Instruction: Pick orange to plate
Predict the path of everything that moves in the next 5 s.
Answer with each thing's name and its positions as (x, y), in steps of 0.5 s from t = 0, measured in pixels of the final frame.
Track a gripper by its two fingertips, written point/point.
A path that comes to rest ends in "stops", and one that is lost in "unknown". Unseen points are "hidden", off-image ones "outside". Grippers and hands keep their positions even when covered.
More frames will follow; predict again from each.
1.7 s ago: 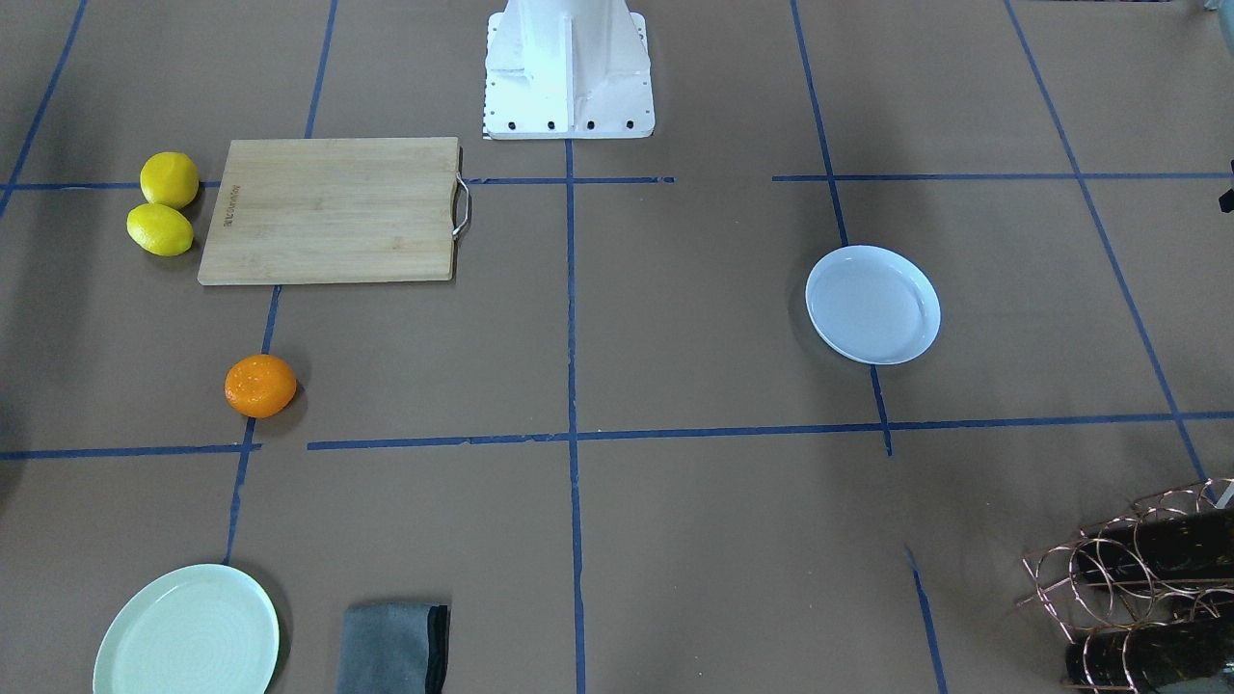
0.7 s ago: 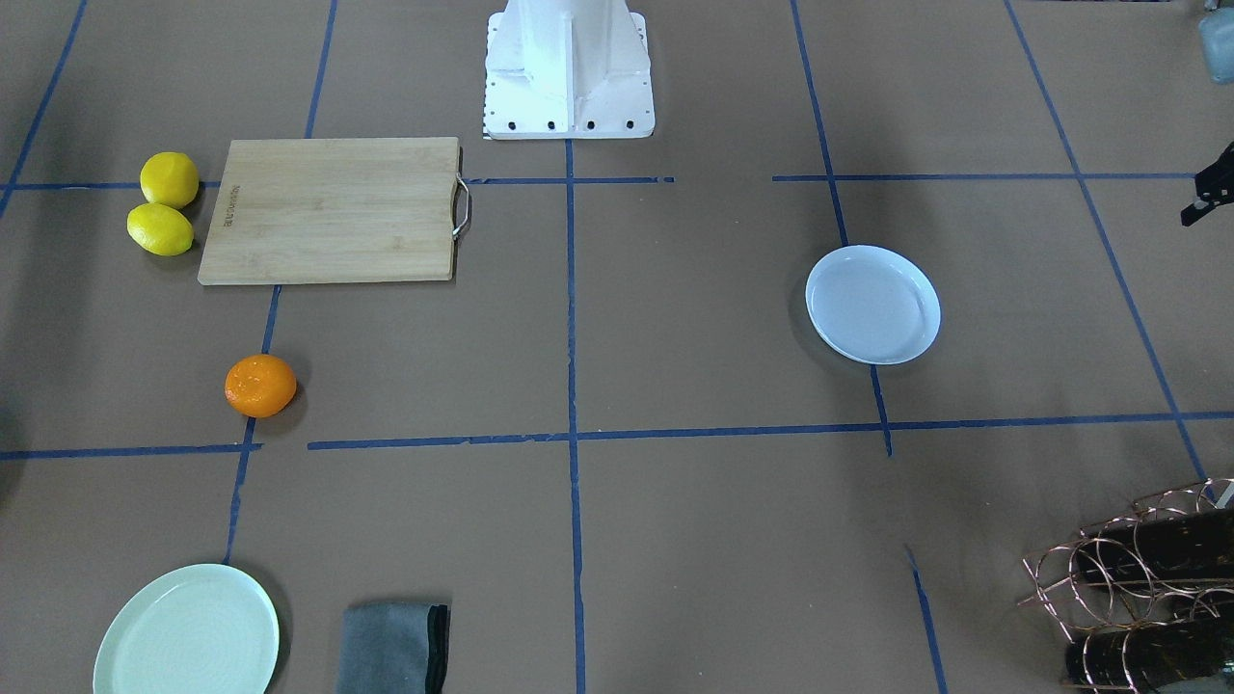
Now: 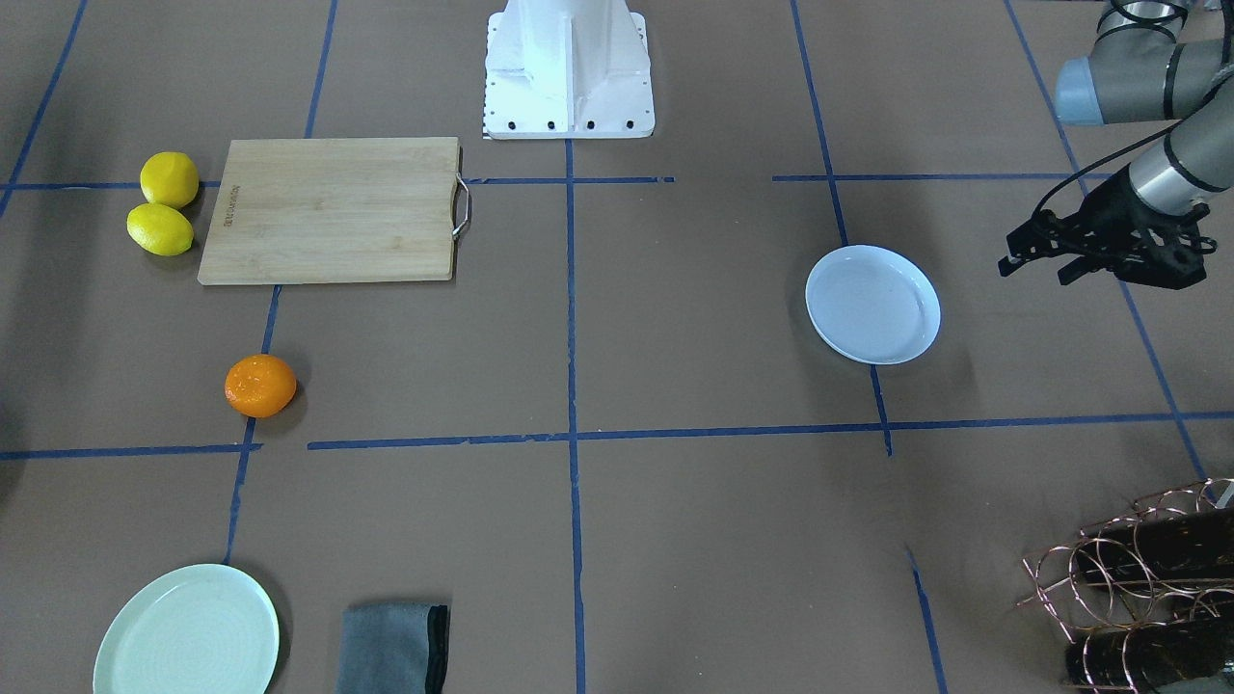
pale blue plate: (873, 305) (873, 305) (873, 305) (864, 303) (842, 298) (768, 301) (668, 308) (569, 315) (548, 316) stops
robot's left gripper: (1057, 279)/(1002, 269) (994, 288)/(942, 284) (963, 304)/(921, 300) (942, 312)/(915, 310) (917, 305)/(915, 304) (803, 296)/(802, 296) (643, 290)/(641, 290) (617, 295)/(614, 295) (664, 283)/(616, 282) (704, 267)/(646, 264) (707, 267)/(649, 266)
robot's right gripper: outside outside outside outside outside outside outside outside (55, 241)/outside (202, 298)/(126, 315) (270, 365)/(194, 377)

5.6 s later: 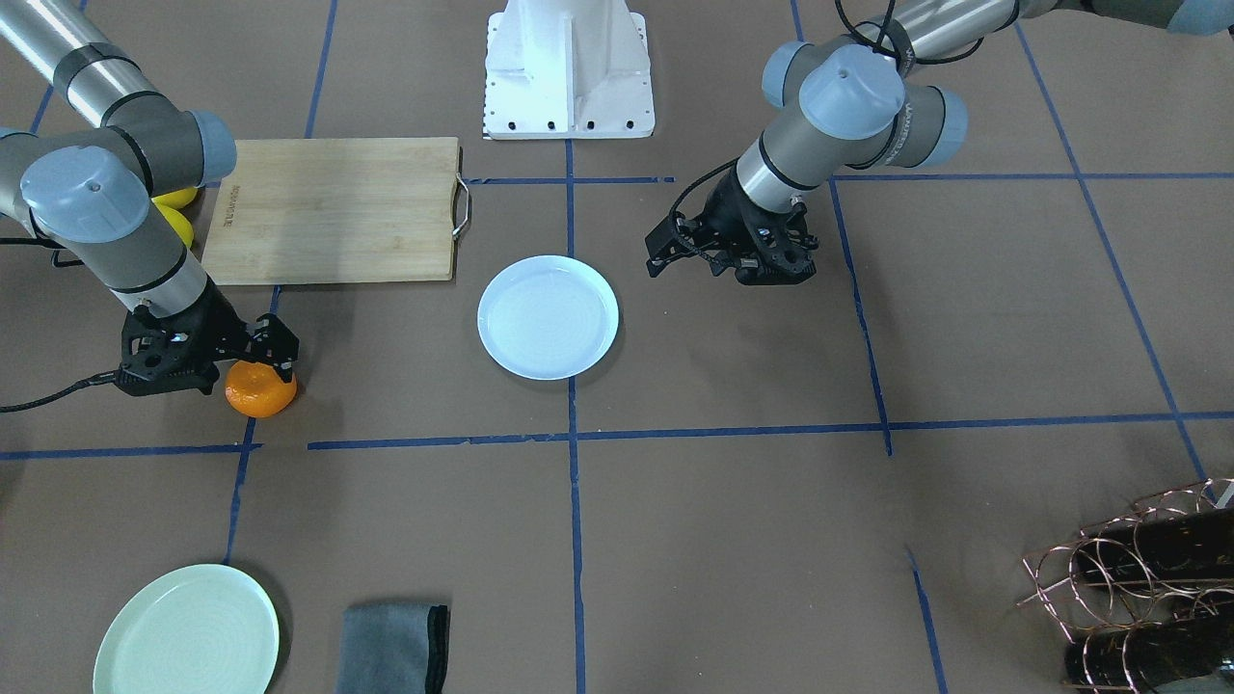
orange: (260, 386) (259, 386) (290, 374) (409, 333) (528, 291) (539, 303) (542, 313) stops
robot's left gripper: (711, 269)/(654, 270) (712, 270)/(655, 271) (712, 270)/(655, 270) (759, 255)/(700, 246) (806, 249)/(746, 236) (806, 252)/(747, 239) (805, 252)/(745, 240) (805, 253)/(745, 240) (809, 252)/(749, 238) (931, 261)/(868, 239) (1158, 262)/(1083, 234)
robot's right gripper: (287, 386)/(212, 398) (290, 389)/(215, 401) (291, 393)/(223, 403) (405, 347)/(346, 355) (560, 296)/(507, 301) (574, 312)/(521, 316) (571, 323)/(518, 325) (579, 317)/(515, 321) (575, 293)/(508, 298) (442, 282)/(367, 285) (131, 277)/(44, 290)

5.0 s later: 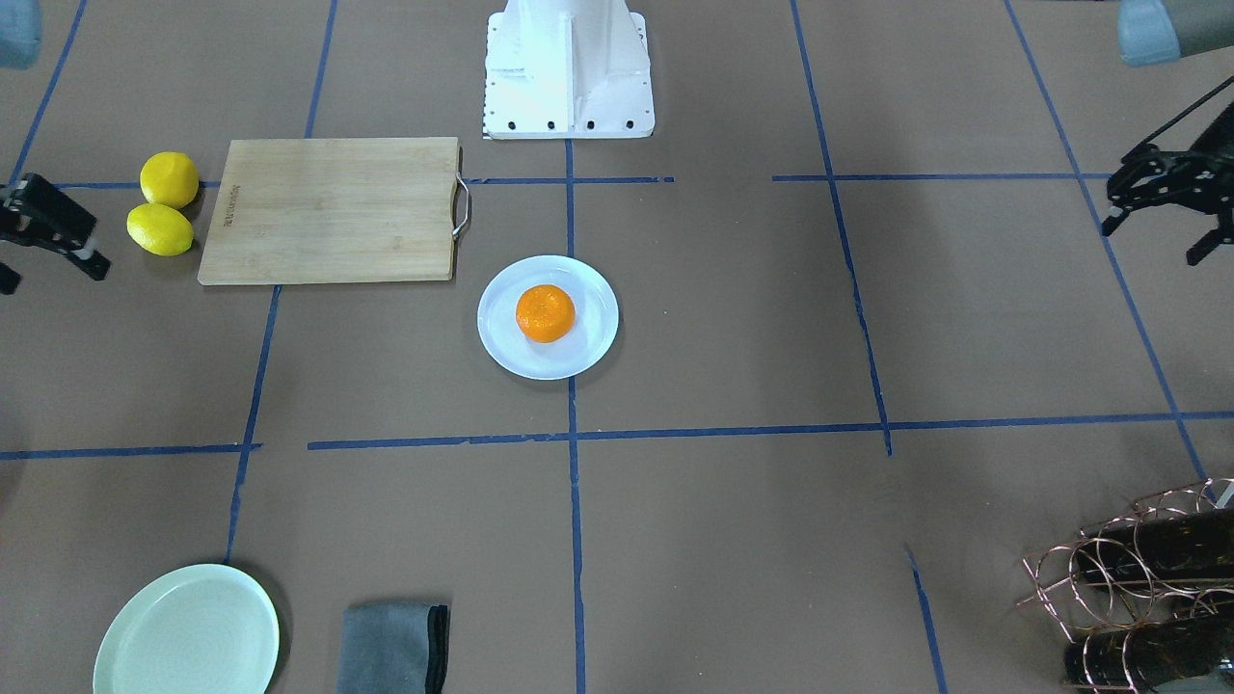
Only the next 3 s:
robot's left gripper: (1180, 261)/(1103, 233) outside outside/(1216, 192) outside/(1223, 222) outside/(1227, 221) outside outside
robot's right gripper: (101, 275)/(12, 289) outside outside outside outside outside outside

